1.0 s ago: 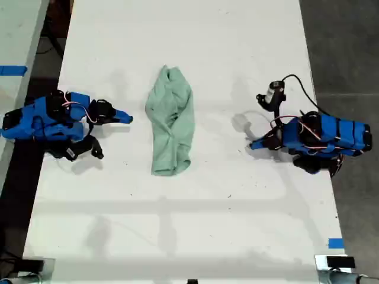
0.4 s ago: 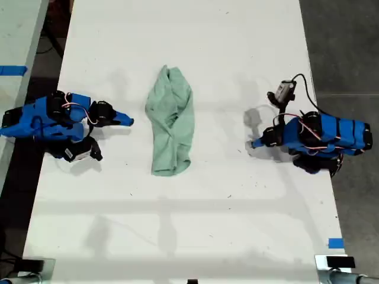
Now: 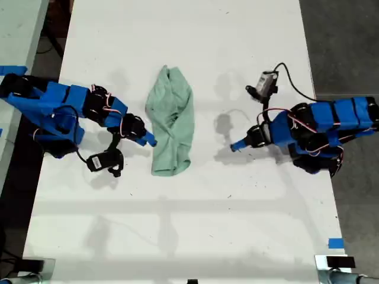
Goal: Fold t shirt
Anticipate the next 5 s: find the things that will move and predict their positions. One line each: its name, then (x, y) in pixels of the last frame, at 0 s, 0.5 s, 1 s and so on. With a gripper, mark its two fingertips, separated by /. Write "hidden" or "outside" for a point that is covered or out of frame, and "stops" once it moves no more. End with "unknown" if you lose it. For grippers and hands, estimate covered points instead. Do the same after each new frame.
green t-shirt: (171, 121) (171, 121) (171, 121) (171, 122) (171, 122) (170, 122) (170, 123) (168, 137) (165, 152) (165, 144) (165, 136)
robot's left gripper: (148, 143)/(153, 143) (152, 153)/(161, 154) (157, 170)/(159, 171) (160, 173)/(160, 173) (159, 173)/(160, 173) (160, 174)/(160, 174) (160, 174)/(160, 174) (154, 190)/(155, 190) (158, 156)/(158, 156) (133, 115)/(141, 112) (121, 103)/(128, 98)
robot's right gripper: (237, 146)/(236, 146) (209, 155)/(199, 158) (205, 158)/(195, 162) (195, 161)/(184, 166) (196, 153)/(184, 158) (185, 154)/(174, 155) (189, 153)/(180, 153) (189, 176)/(188, 177) (178, 143)/(177, 143) (185, 104)/(169, 107) (231, 91)/(216, 91)

